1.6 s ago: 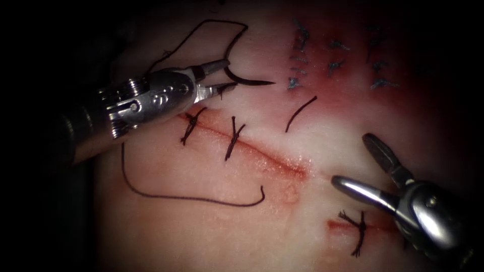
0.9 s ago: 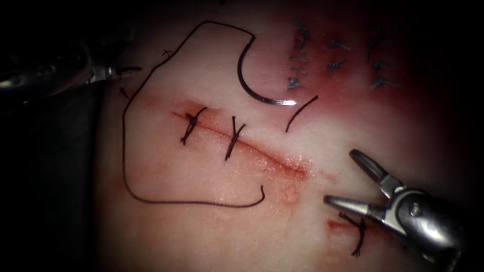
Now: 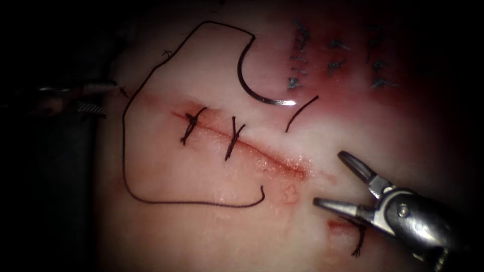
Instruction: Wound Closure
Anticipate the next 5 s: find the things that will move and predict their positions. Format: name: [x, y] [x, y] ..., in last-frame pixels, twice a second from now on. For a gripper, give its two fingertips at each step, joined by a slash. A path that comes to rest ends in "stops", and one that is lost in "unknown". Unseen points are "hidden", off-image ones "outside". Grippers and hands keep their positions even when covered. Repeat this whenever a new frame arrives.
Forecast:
curved suture needle: [251, 83] [251, 83] [251, 83] [251, 83] [252, 84] [250, 84] [247, 94] [247, 108] [246, 112] stops
black suture thread: [178, 123] [180, 123] [183, 122] [183, 121] [183, 120] [180, 121] [182, 136] [201, 151] [211, 145] [207, 140] [205, 139]
small black thread scrap: hidden hidden [113, 134] [114, 133] [117, 133] [117, 132] [124, 140] [159, 150] [190, 146] hidden hidden
left gripper: [118, 86]/[105, 110] [129, 96]/[116, 118] [140, 105]/[127, 126] [144, 108]/[130, 127] [147, 109]/[131, 126] [141, 113]/[130, 125] [143, 126]/[141, 133] [184, 133]/[183, 141] [220, 131]/[219, 138] [232, 136]/[231, 142] [240, 149]/[239, 156]
right gripper: [340, 153]/[315, 201] [339, 158]/[314, 205] [338, 162]/[313, 210] [337, 165]/[312, 213] [335, 167]/[310, 215] [332, 169]/[307, 217] [298, 175]/[283, 207] [237, 175]/[237, 183] [214, 162]/[213, 169] [203, 153]/[201, 160] [211, 140]/[205, 156]

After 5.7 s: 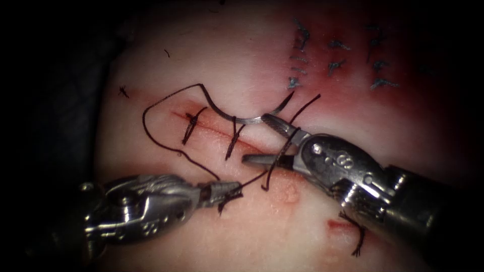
black suture thread: [208, 144] [209, 141] [209, 139] [210, 136] [216, 140] [220, 142] [221, 141] [224, 137] [226, 133] [228, 129] [231, 120]
small black thread scrap: [227, 201] [226, 182] [225, 162] [224, 143] [247, 169] [264, 186] [268, 183] [275, 172] [271, 174] [268, 175] [263, 177]
left gripper: [240, 185]/[241, 193] [239, 166]/[240, 173] [238, 147]/[238, 154] [237, 128]/[237, 134] [250, 149]/[250, 155] [262, 164]/[262, 170] [278, 158]/[278, 164] [290, 144]/[290, 150] [283, 137]/[282, 142] [275, 129]/[275, 135] [265, 93]/[264, 99]
right gripper: [263, 116]/[243, 159] [248, 132]/[234, 173] [232, 148]/[225, 187] [216, 164]/[216, 201] [247, 146]/[241, 180] [271, 133]/[260, 162] [292, 117]/[274, 137] [306, 109]/[289, 126] [295, 111]/[283, 123] [284, 113]/[277, 120] [272, 136]/[267, 142]

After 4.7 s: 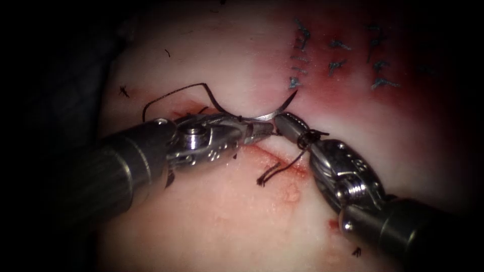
curved suture needle: [249, 113] [250, 115] [277, 89] [279, 84] [281, 80] [284, 78] [280, 80] [277, 81] stops
black suture thread: [228, 127] [233, 115] [247, 89] [253, 82] [260, 75] [264, 74] [253, 87] [243, 100] [232, 113] [244, 93] [247, 90]
small black thread scrap: [266, 175] [260, 178] [268, 164] [266, 159] [263, 154] [268, 145] [269, 143] [270, 142] stops
left gripper: [272, 126]/[272, 131] [259, 71]/[259, 77] [281, 6]/[281, 13] outside outside outside outside outside [204, 53]/[203, 60] [221, 9]/[220, 13] [229, 3]/[229, 9]
right gripper: [280, 114]/[275, 119] [267, 151]/[261, 156] [258, 173]/[253, 179] [253, 189]/[248, 194] [249, 203]/[243, 208] [254, 199]/[247, 206] [255, 194]/[245, 205] [256, 189]/[243, 205] [257, 184]/[240, 204] [274, 154]/[249, 176] [277, 133]/[254, 152]

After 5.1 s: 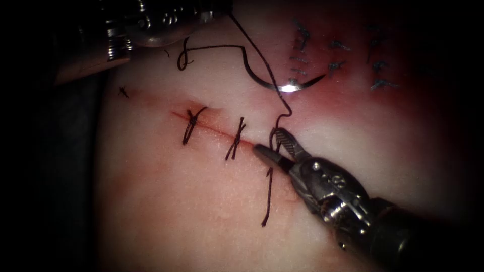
small black thread scrap: [272, 140] [266, 140] [272, 148] [280, 154] [267, 148] [265, 147] [262, 144] [262, 144] [261, 142] hidden hidden
left gripper: [231, 4]/[230, 11] [231, 5]/[230, 12] [229, 5]/[228, 12] [227, 6]/[226, 13] [225, 8]/[224, 15] [225, 11]/[224, 18] [222, 14]/[221, 21] [222, 15]/[222, 23] [222, 16]/[221, 24] [219, 13]/[218, 21] [217, 18]/[216, 25]
right gripper: [277, 130]/[255, 147] [269, 136]/[258, 143] [284, 150]/[278, 155] [322, 156]/[316, 161] [343, 151]/[332, 161] [287, 150]/[256, 183] [268, 142]/[237, 175] [270, 137]/[249, 159] [275, 143]/[270, 148] [343, 142]/[338, 147] [364, 119]/[347, 133]

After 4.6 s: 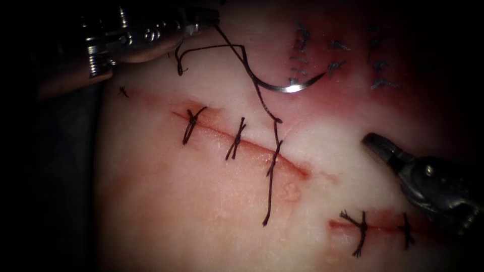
curved suture needle: [275, 82] [275, 82] [279, 85] [281, 88] [275, 87] [275, 88] [275, 89] [274, 90] [272, 91] stops
black suture thread: [240, 93] [239, 95] [241, 102] [239, 117] [231, 129] [227, 133] [222, 136] [225, 138] [228, 139] stops
left gripper: [219, 14]/[218, 21] [217, 19]/[216, 26] [211, 29]/[211, 37] [204, 64]/[203, 71] [202, 109]/[202, 115] [203, 133]/[203, 140] [203, 157]/[204, 164] [233, 169]/[234, 177] [248, 159]/[248, 167] [259, 148]/[259, 156] [261, 145]/[261, 152]
right gripper: [369, 135]/[363, 141] [363, 115]/[343, 131] [366, 114]/[339, 136] [392, 141]/[366, 168] [387, 151]/[365, 180] [322, 139]/[308, 159] [257, 126]/[251, 138] [231, 111]/[229, 120] [241, 148]/[242, 157] [252, 190]/[256, 198] [240, 195]/[263, 223]

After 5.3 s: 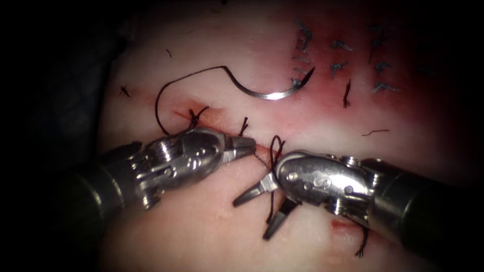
curved suture needle: [270, 91] [270, 90] [270, 90] [270, 91] [269, 94] [271, 100] [268, 107] [254, 109] [246, 107] stops
black suture thread: [225, 144] [222, 144] [222, 148] [216, 152] [202, 166] [197, 187] [199, 196] [201, 200] [207, 191] [215, 174] [224, 157]
left gripper: [255, 143]/[255, 151] [241, 146]/[241, 154] [239, 154]/[239, 161] [229, 167]/[229, 175] [199, 215]/[199, 223] [184, 258]/[184, 263] outside outside outside outside [231, 160]/[231, 171]
right gripper: [234, 203]/[266, 238] [244, 207]/[278, 238] [259, 217]/[265, 222] [260, 206]/[266, 211] [269, 179]/[275, 185] [278, 160]/[283, 166] [282, 144]/[287, 150] [280, 135]/[284, 141] [280, 131]/[283, 137] [284, 128]/[286, 135] [289, 126]/[289, 133]

